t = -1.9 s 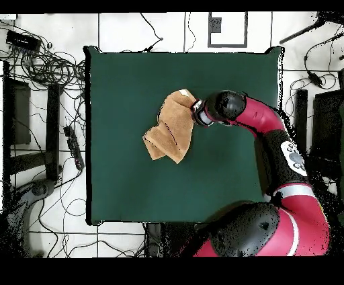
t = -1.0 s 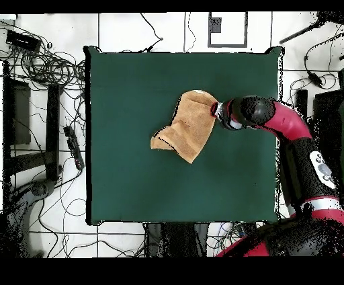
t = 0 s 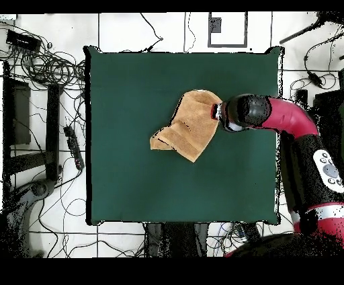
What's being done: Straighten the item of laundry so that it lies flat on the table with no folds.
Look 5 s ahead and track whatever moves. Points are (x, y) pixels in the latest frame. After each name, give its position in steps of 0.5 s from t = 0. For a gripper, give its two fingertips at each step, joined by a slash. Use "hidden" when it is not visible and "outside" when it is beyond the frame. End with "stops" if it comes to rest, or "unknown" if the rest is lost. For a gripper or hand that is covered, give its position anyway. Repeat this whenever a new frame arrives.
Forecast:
tan towel: (190, 124) (201, 126) (208, 128) (206, 128) (200, 128) (197, 127) (194, 124) (193, 121) (191, 118) (185, 114) (177, 112)
gripper: (221, 114)/(221, 114) (235, 110)/(235, 110) (250, 115)/(250, 115) (233, 118)/(233, 118) (218, 127)/(218, 127) (223, 134)/(223, 134) (214, 135)/(214, 135) (217, 132)/(217, 132) (213, 126)/(213, 126) (197, 110)/(197, 110) (176, 105)/(176, 105)

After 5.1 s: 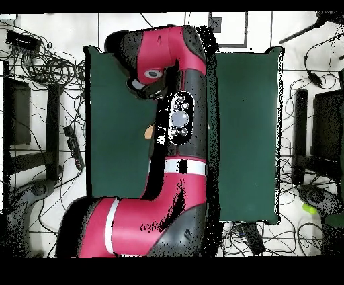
tan towel: (176, 112) (174, 111) (174, 111) (175, 110) (177, 110) (179, 108) (182, 106) stops
gripper: (174, 106)/(174, 106) (166, 109)/(166, 109) (163, 109)/(163, 109) (163, 101)/(163, 101) (167, 87)/(173, 95) (191, 84)/(196, 94) (228, 94)/(235, 103) (243, 105)/(251, 111) (243, 102)/(251, 109) (239, 97)/(242, 105) (224, 95)/(226, 103)

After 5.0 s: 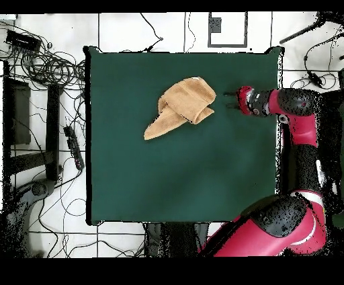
tan towel: (182, 106) (182, 106) (182, 106) (181, 106) (175, 103) (171, 102) (169, 101) (169, 103) (168, 105) (168, 107) (167, 109)
gripper: (225, 95)/(227, 103) (206, 98)/(208, 106) (204, 98)/(206, 106) (202, 97)/(204, 105) (192, 88)/(194, 96) (184, 86)/(184, 86) (182, 86)/(182, 86) (180, 91)/(180, 91) (178, 95)/(178, 95) (178, 98)/(178, 98) (184, 102)/(184, 102)

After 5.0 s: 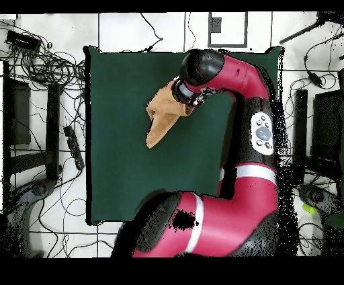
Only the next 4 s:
tan towel: (167, 109) (166, 110) (153, 108) (141, 108) (134, 108) (151, 103) (188, 100) (208, 100) (210, 100)
gripper: (184, 102)/(184, 102) (178, 106)/(178, 106) (163, 99)/(163, 99) (147, 97)/(147, 97) (141, 98)/(141, 98) (162, 91)/(162, 91) (225, 95)/(225, 95) (244, 103)/(244, 103) (239, 98)/(239, 98)

